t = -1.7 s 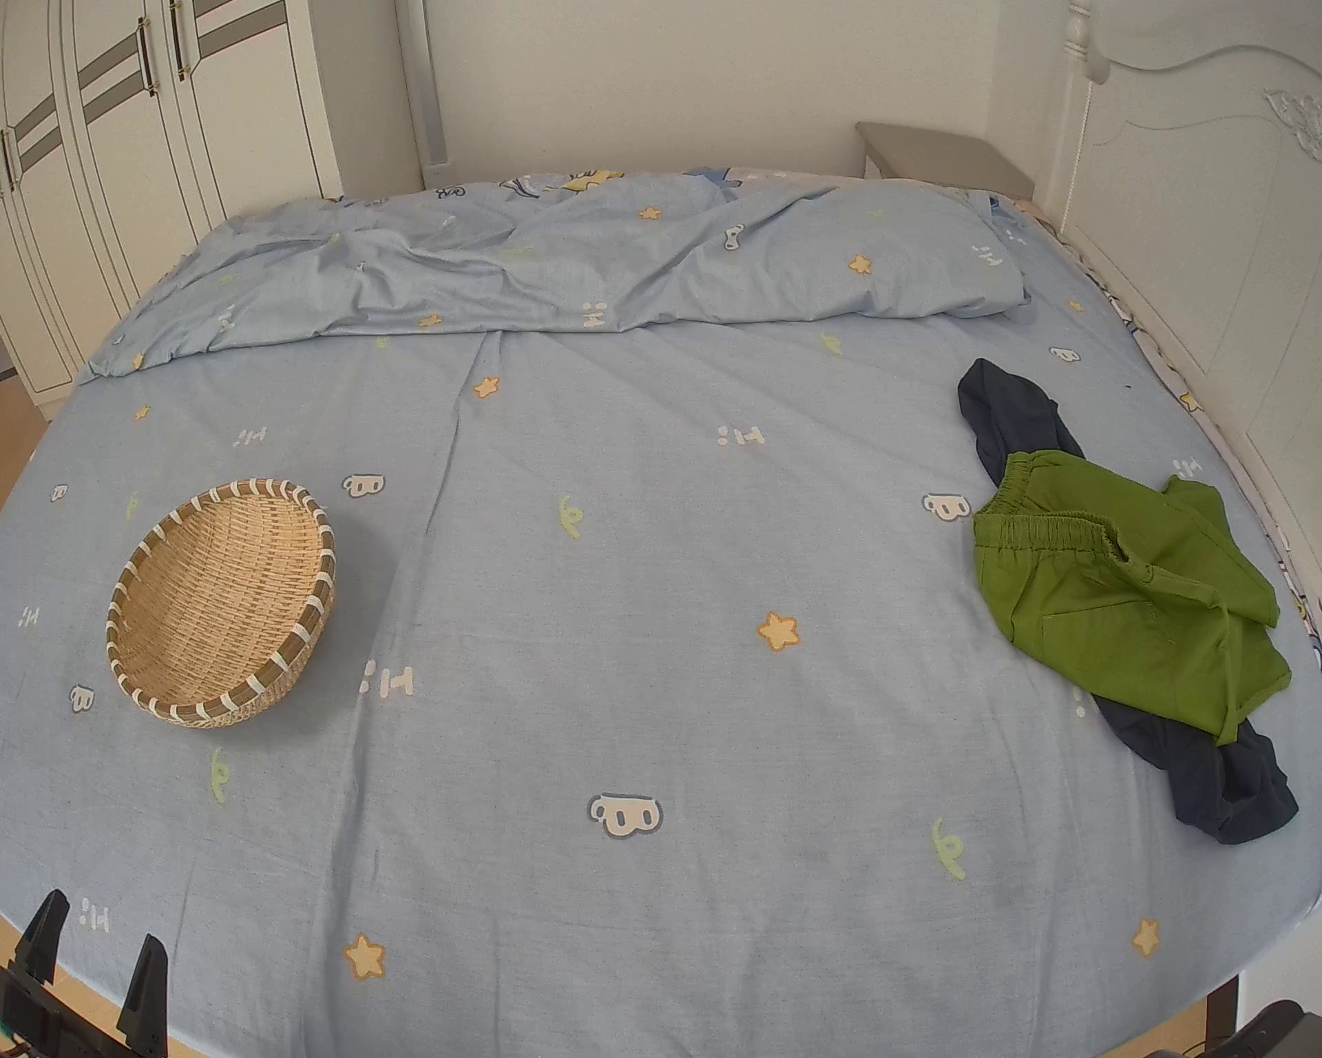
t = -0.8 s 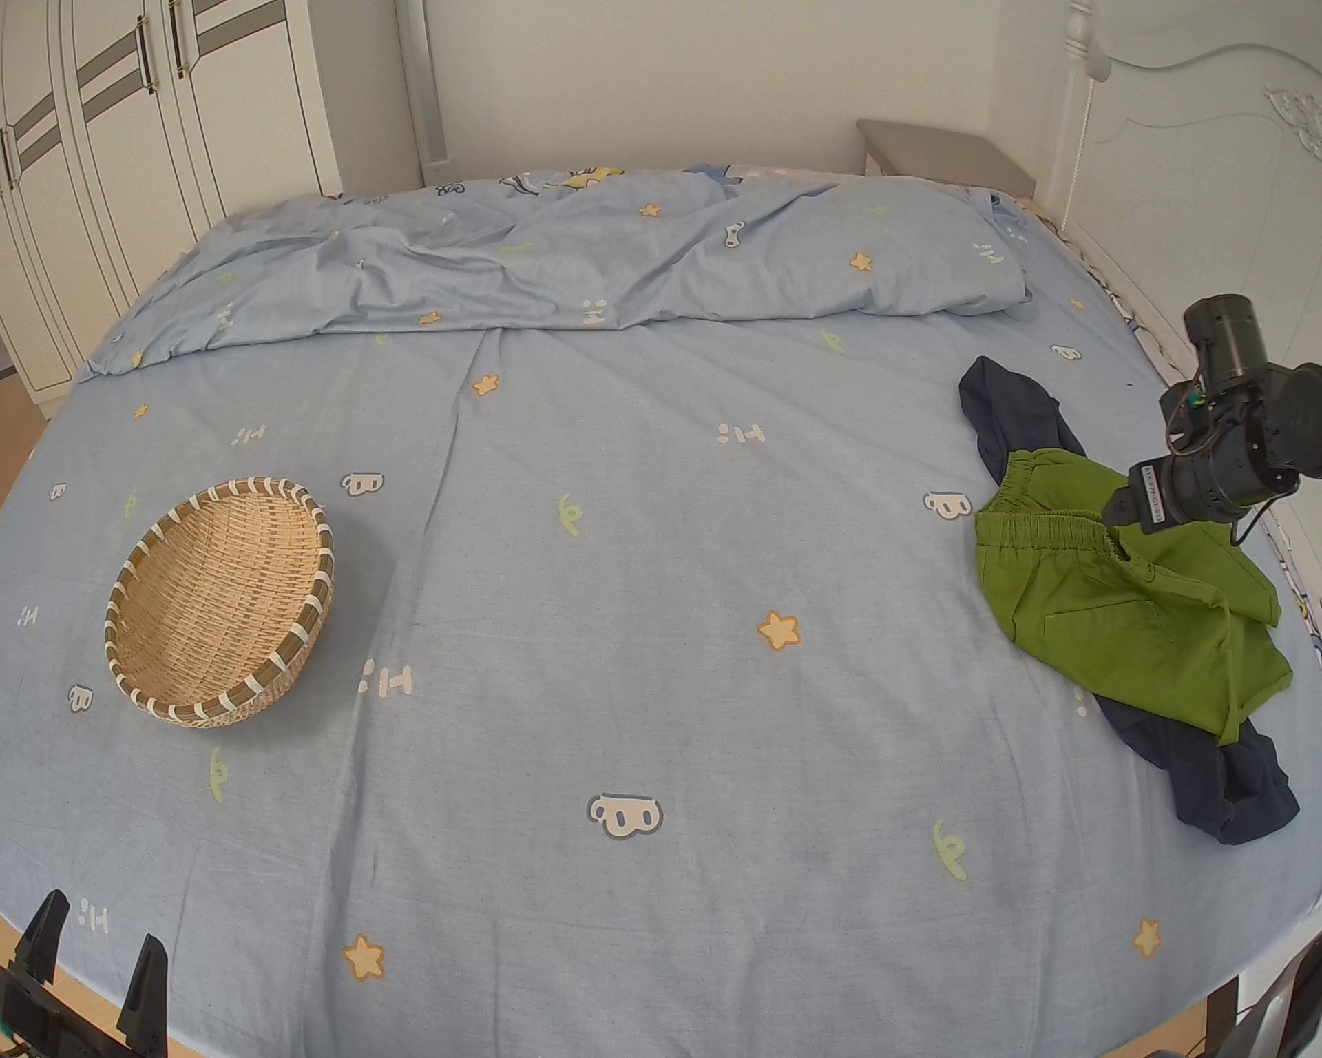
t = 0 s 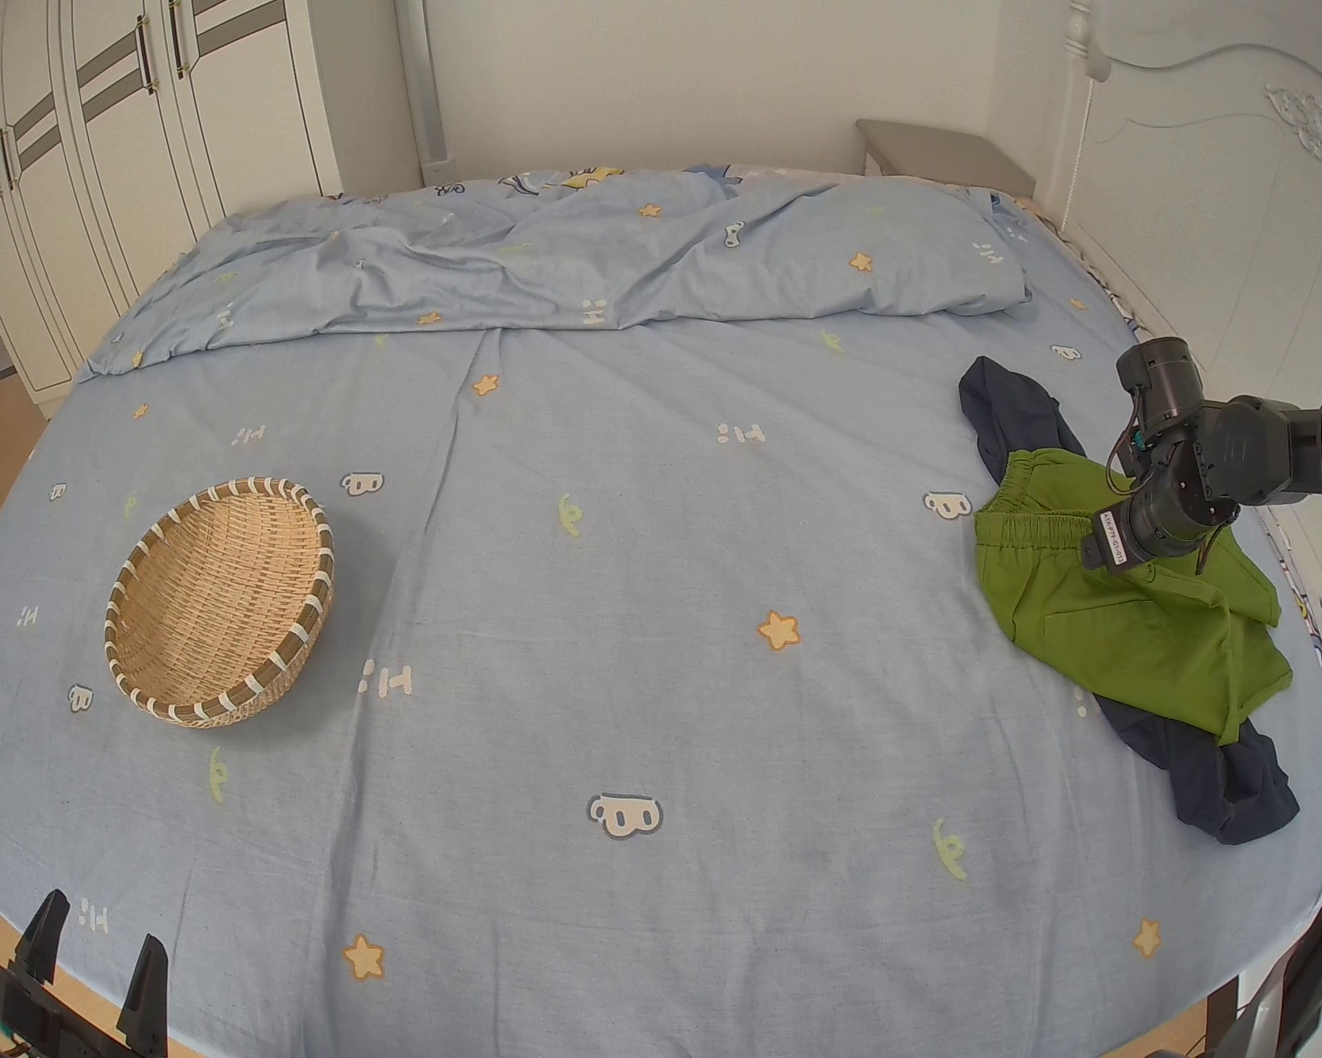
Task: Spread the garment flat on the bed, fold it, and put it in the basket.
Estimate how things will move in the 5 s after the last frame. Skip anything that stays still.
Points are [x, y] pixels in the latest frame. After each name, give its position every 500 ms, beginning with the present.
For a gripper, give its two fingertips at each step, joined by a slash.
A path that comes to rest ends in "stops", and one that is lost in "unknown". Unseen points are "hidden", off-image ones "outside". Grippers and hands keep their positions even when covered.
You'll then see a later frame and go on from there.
green shorts: [1130, 589] [1130, 587] [1130, 585] [1012, 636] [893, 688] [803, 748] [764, 806] stops
robot's left gripper: [57, 886]/[148, 934] [57, 886]/[148, 934] [57, 886]/[148, 934] [57, 886]/[148, 934] [57, 886]/[148, 934] [57, 886]/[148, 934] [57, 886]/[148, 934] [59, 886]/[150, 936] outside/[55, 883] [207, 804]/[230, 801] [379, 953]/[442, 934]
robot's right gripper: [1083, 562]/[1163, 524] [1113, 566]/[1129, 558] [1122, 542]/[1132, 536] [1037, 494]/[1049, 496] [775, 503]/[796, 508] [475, 721]/[541, 714] [441, 771]/[625, 742] [861, 627]/[961, 656] [992, 714]/[1049, 723] [997, 787]/[1063, 756] [998, 797]/[1068, 774]

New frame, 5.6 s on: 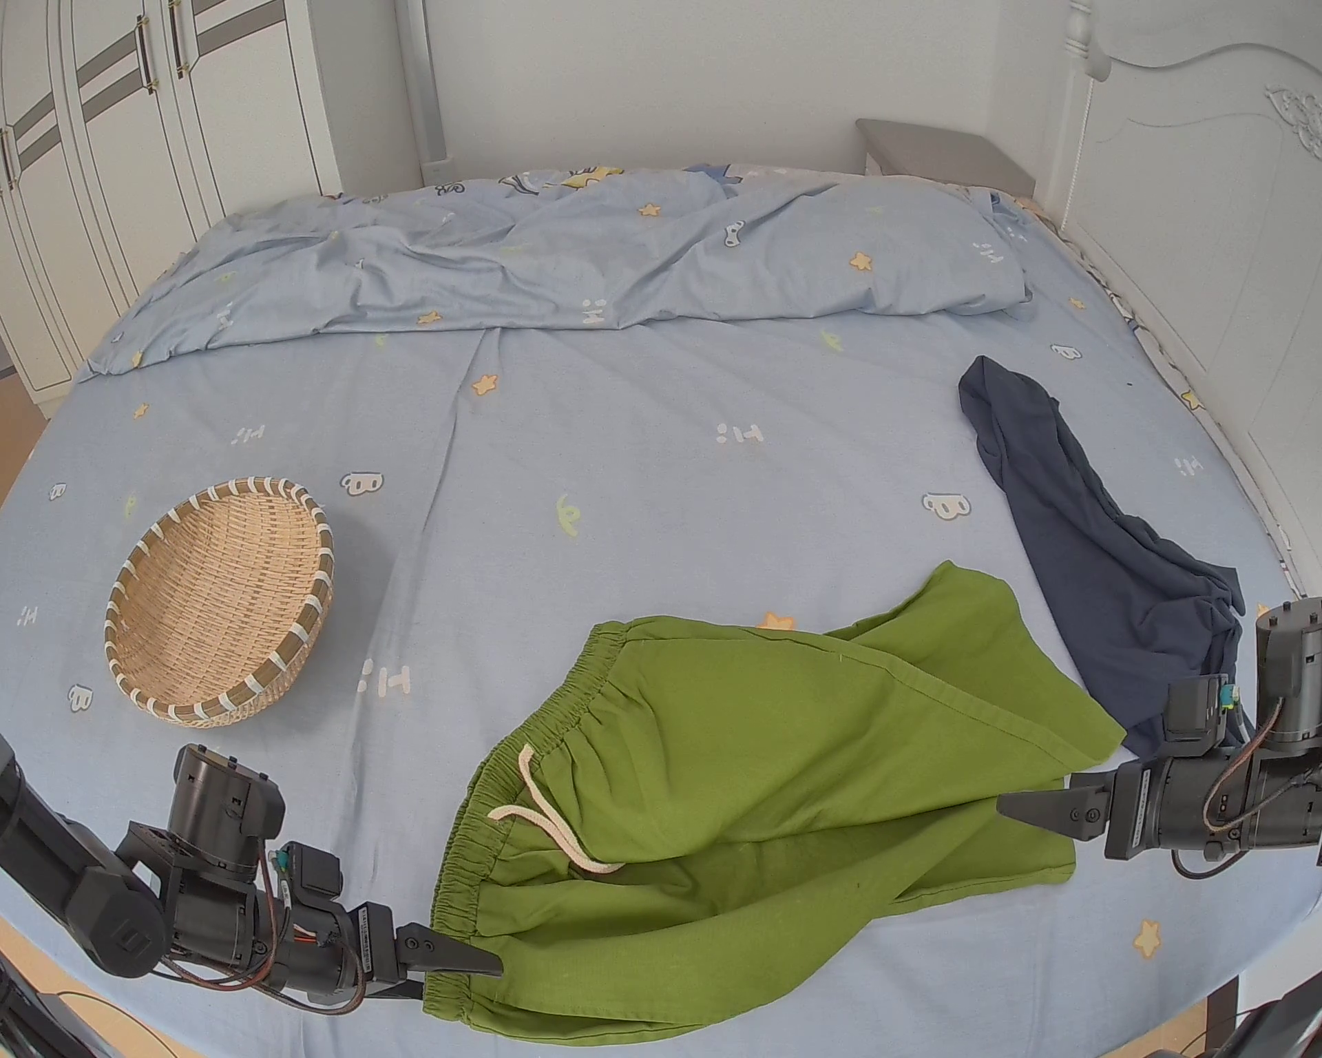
green shorts: [764, 806] [760, 797] [757, 791] [753, 791] [750, 791] [745, 801] [738, 826] [736, 840] stops
robot's left gripper: [422, 982]/[493, 958] [461, 975]/[469, 972] [401, 904]/[406, 899] [396, 899]/[400, 894] [396, 901]/[400, 896] [395, 903]/[399, 898] [372, 935]/[377, 932] [371, 981]/[377, 979] [376, 998]/[383, 997] [351, 1004]/[416, 987] [312, 879]/[370, 843]
robot's right gripper: [994, 805]/[1064, 783] [1016, 794]/[1069, 795] [1020, 861]/[1066, 863] [996, 878]/[1040, 884] [989, 881]/[1029, 891] [1019, 875]/[1022, 876] [1042, 937]/[1045, 938] [1052, 951]/[1056, 952] [1047, 959]/[1051, 959] [1021, 960]/[1073, 962] [1059, 898]/[1109, 889]

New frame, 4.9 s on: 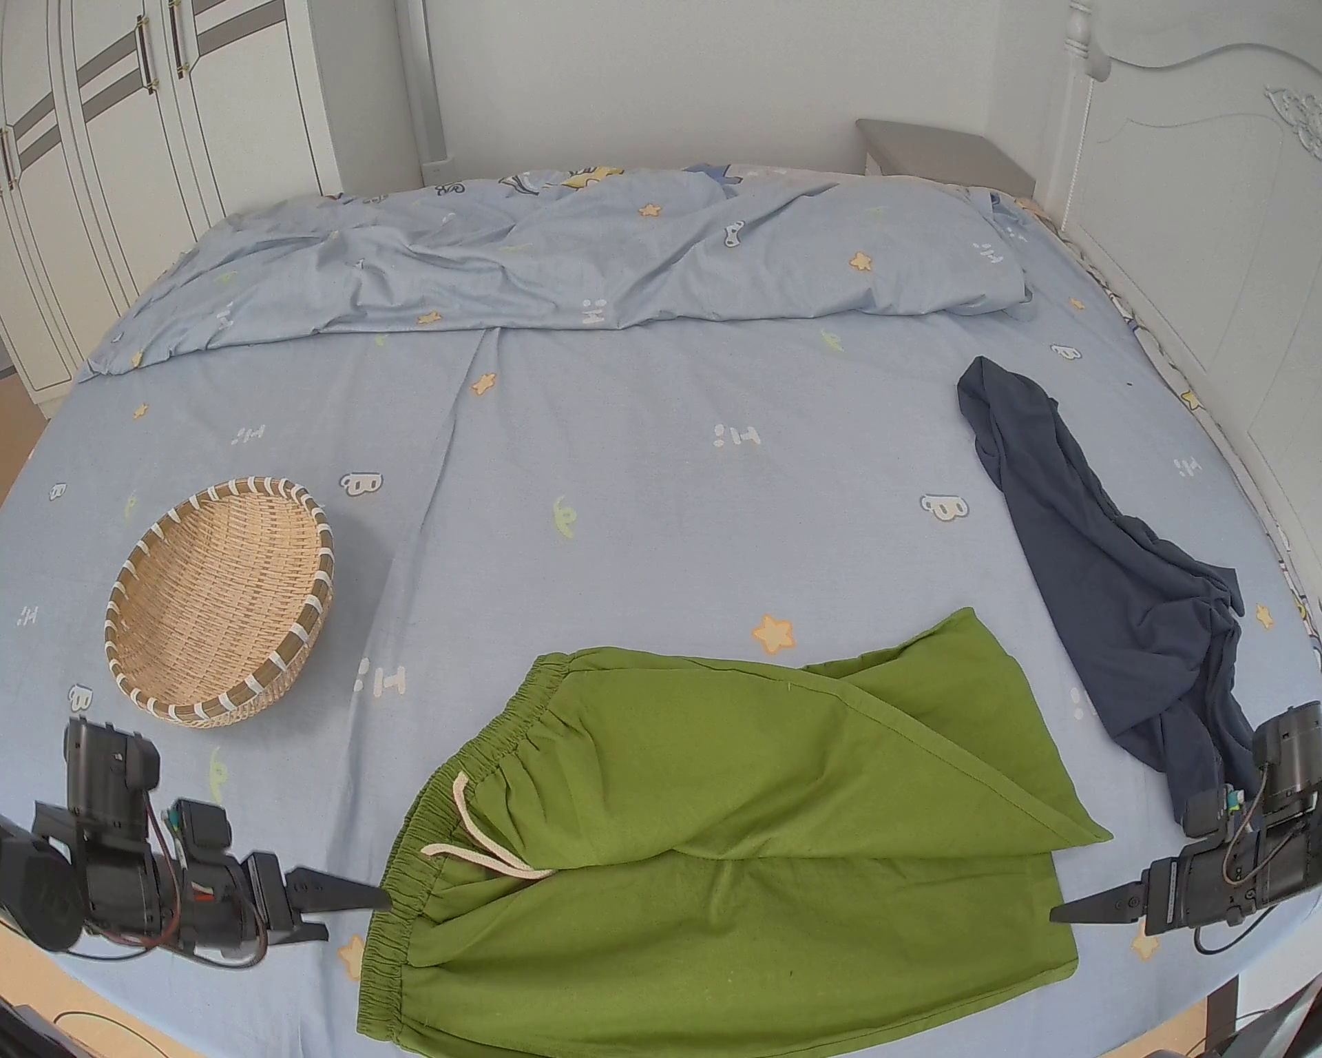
green shorts: [737, 845] [737, 845] [737, 845] [737, 845] [737, 845] [737, 845] [737, 845] [737, 845] [727, 836] [717, 826] [713, 822]
robot's left gripper: [321, 920]/[380, 888] [325, 647]/[385, 588] [468, 627]/[537, 577] [507, 668]/[584, 628] [505, 675]/[584, 634] [509, 676]/[589, 637] [532, 692]/[597, 662] [555, 677]/[563, 673] [477, 637]/[485, 632] [455, 620]/[463, 615] [452, 617]/[460, 613]
robot's right gripper: [1049, 917]/[1099, 910] [1100, 751]/[1146, 737] [1096, 670]/[1139, 650] [1082, 689]/[1125, 664] [1075, 695]/[1118, 671] [1072, 699]/[1116, 674] [1068, 704]/[1112, 678] [1065, 708]/[1109, 683] [1065, 703]/[1110, 685] [1050, 699]/[1099, 693] [1033, 725]/[1082, 723]

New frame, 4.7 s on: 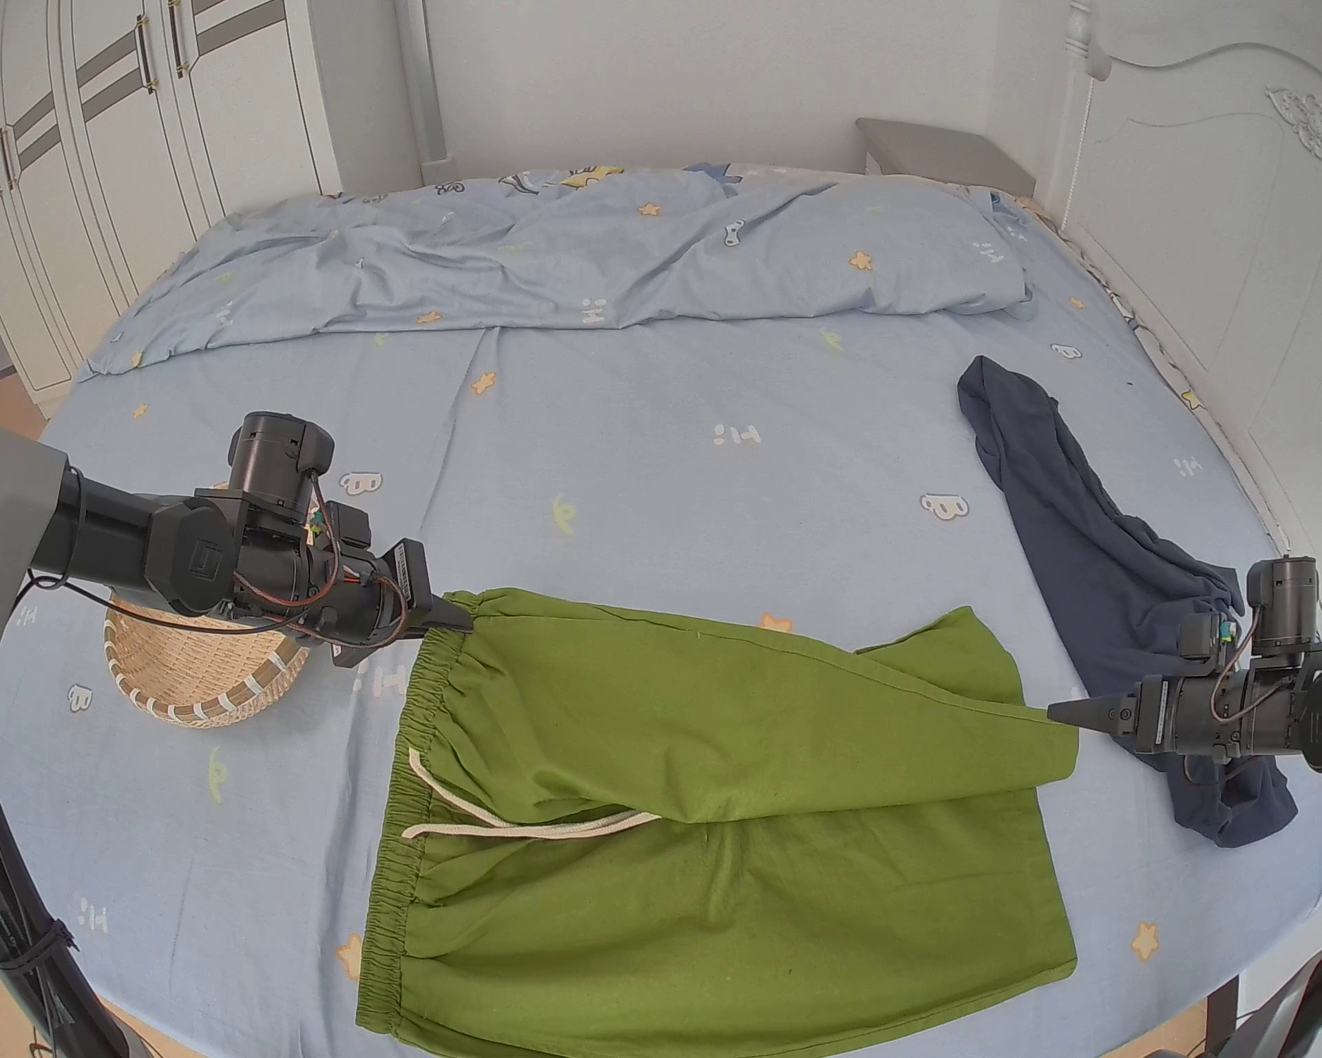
green shorts: [713, 822] [713, 822] [713, 822] [714, 821] [717, 812] [723, 791] [719, 772] [714, 755] [712, 734] [710, 724] [709, 735]
robot's left gripper: [455, 619]/[462, 614] [452, 617]/[460, 612] [453, 617]/[460, 612] [453, 618]/[461, 613] [439, 598]/[446, 593] [418, 575]/[424, 570] [408, 565]/[415, 559] [397, 526]/[403, 521] [396, 524]/[402, 520] [395, 515]/[401, 511] [401, 509]/[407, 506]
robot's right gripper: [1045, 714]/[1094, 712] [1025, 732]/[1071, 731] [1015, 735]/[1050, 734] [1039, 731]/[1042, 731] [1048, 698]/[1050, 697] [1092, 647]/[1092, 646] [1043, 563]/[1046, 563] [992, 478]/[995, 479] [968, 433]/[971, 434] [954, 405]/[957, 406] [948, 432]/[951, 433]

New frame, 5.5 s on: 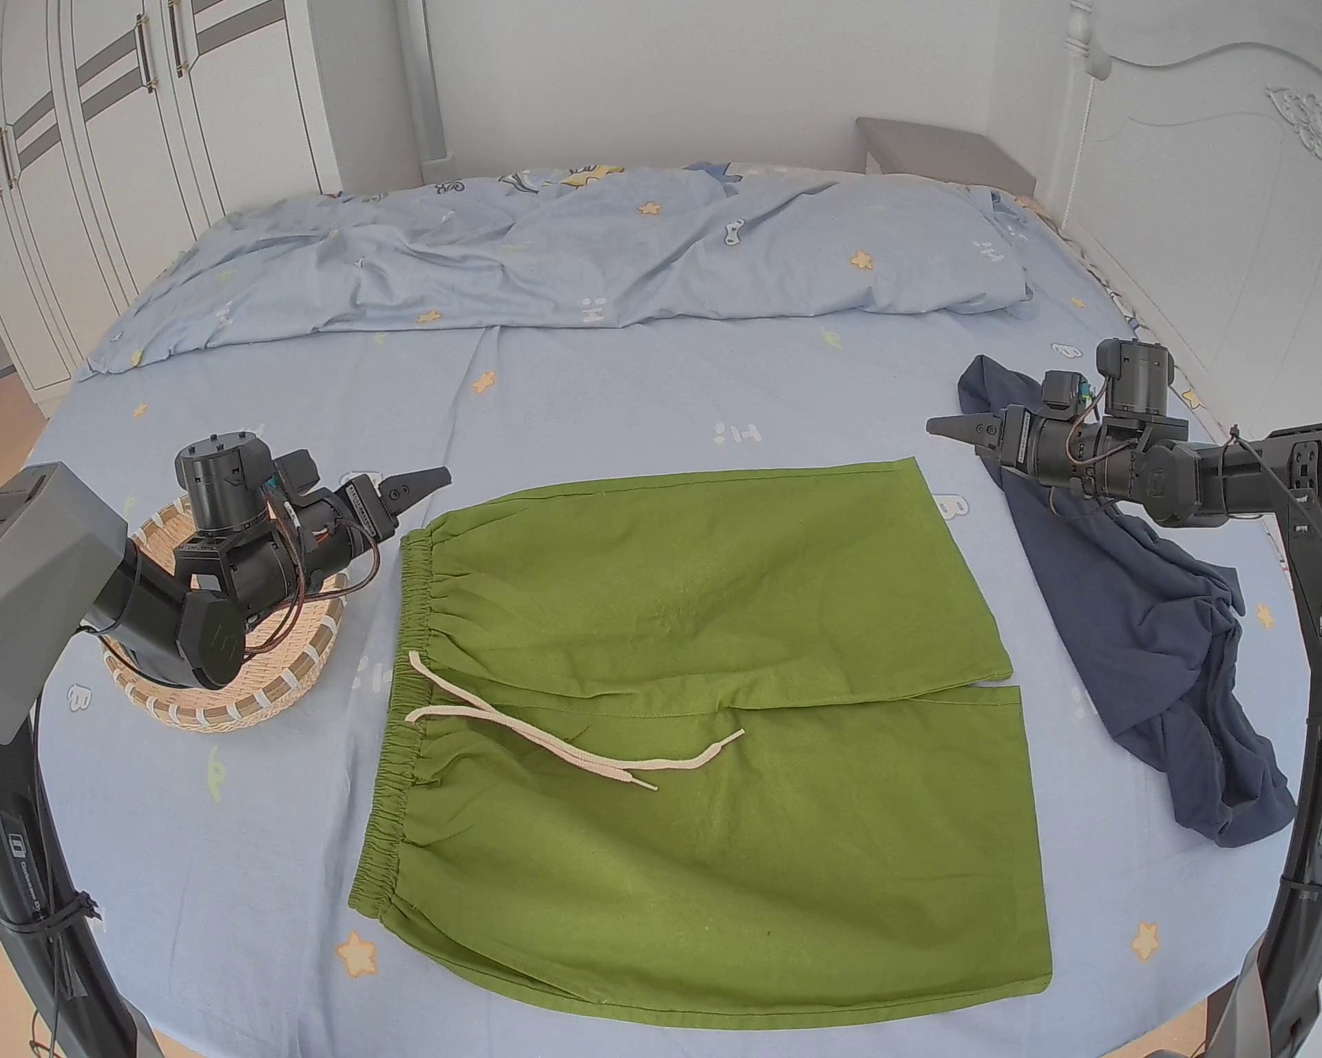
robot's left gripper: [382, 506]/[440, 470] [388, 520]/[452, 479] [354, 796]/[410, 754] [343, 917]/[397, 881] [364, 896]/[414, 859] [357, 919]/[407, 880] [366, 913]/[416, 876] [388, 891]/[392, 888] [367, 904]/[371, 900] [350, 893]/[354, 890] [349, 893]/[354, 889]
robot's right gripper: [927, 431]/[973, 451] [963, 485]/[1011, 515] [1012, 658]/[1059, 680] [1032, 738]/[1075, 743] [1036, 735]/[1080, 741] [1035, 737]/[1078, 743] [1035, 737]/[1078, 743] [1033, 740]/[1077, 746] [1026, 842]/[1072, 835] [1005, 968]/[1055, 944] [980, 1013]/[1028, 987]

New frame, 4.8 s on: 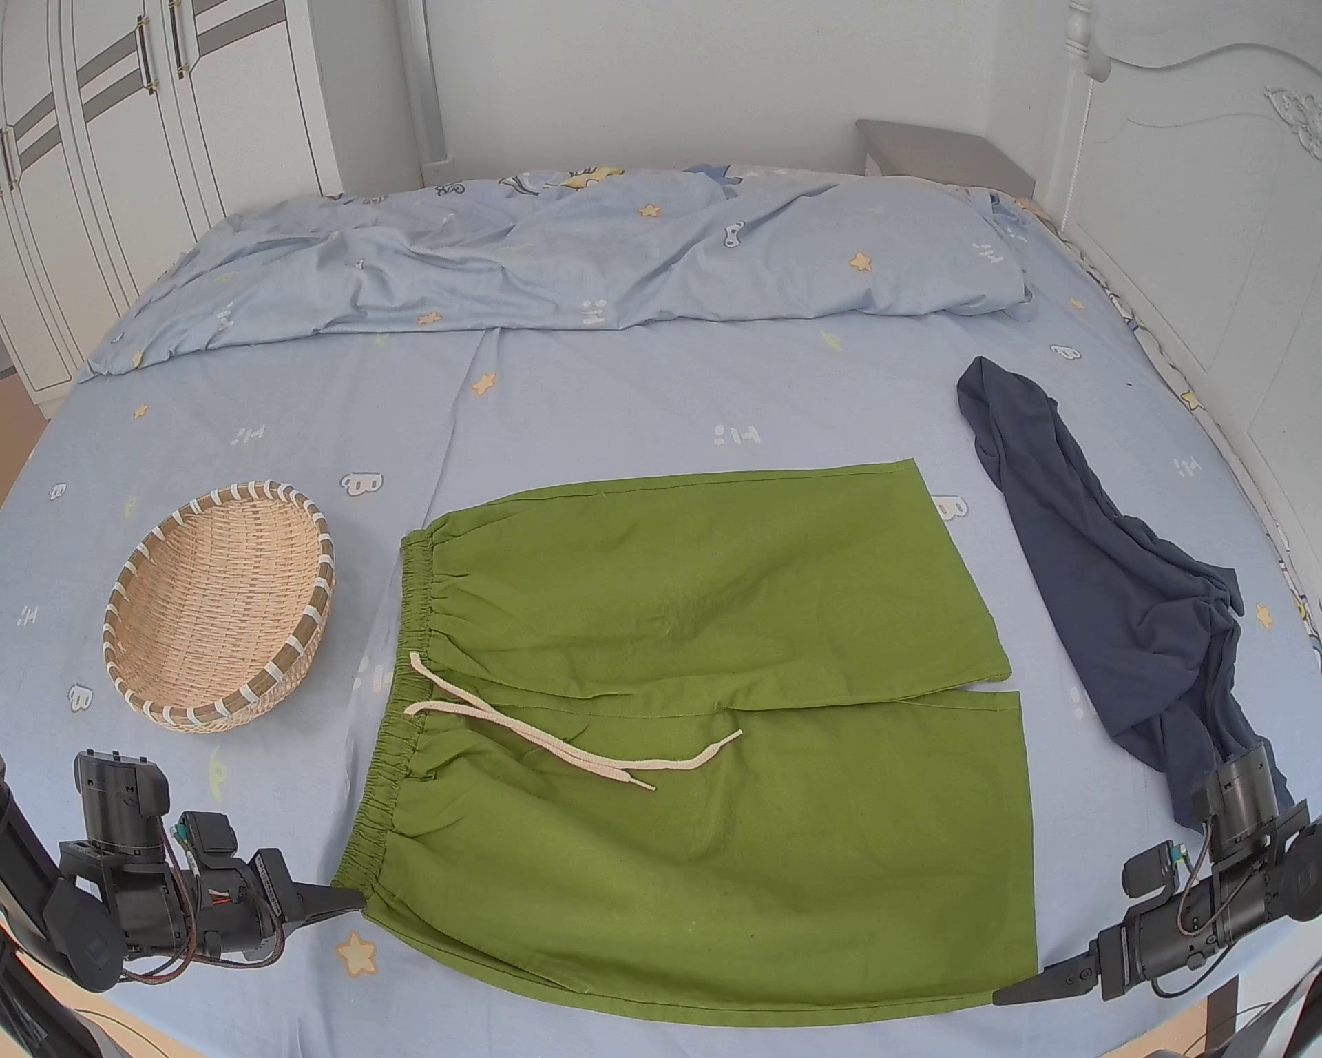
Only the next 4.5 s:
green shorts: [702, 746] [702, 746] [702, 746] [702, 744] [701, 726] [700, 675] [703, 632] [707, 604] [710, 583] [711, 572]
robot's left gripper: [350, 892]/[354, 889] [348, 892]/[352, 889] [347, 892]/[351, 888] [348, 892]/[352, 888] [348, 888]/[352, 884] [320, 741]/[325, 734] [328, 614]/[334, 607] [358, 553]/[363, 545] [375, 487]/[380, 479] [370, 483]/[375, 475]
robot's right gripper: [991, 999]/[1039, 975] [969, 1007]/[1015, 982] [977, 991]/[1002, 979] [997, 989]/[1001, 988] [1022, 881]/[1025, 881] [1044, 702]/[1047, 703] [1029, 552]/[1032, 555] [1004, 459]/[1008, 463] [986, 429]/[989, 433] [966, 398]/[969, 401]

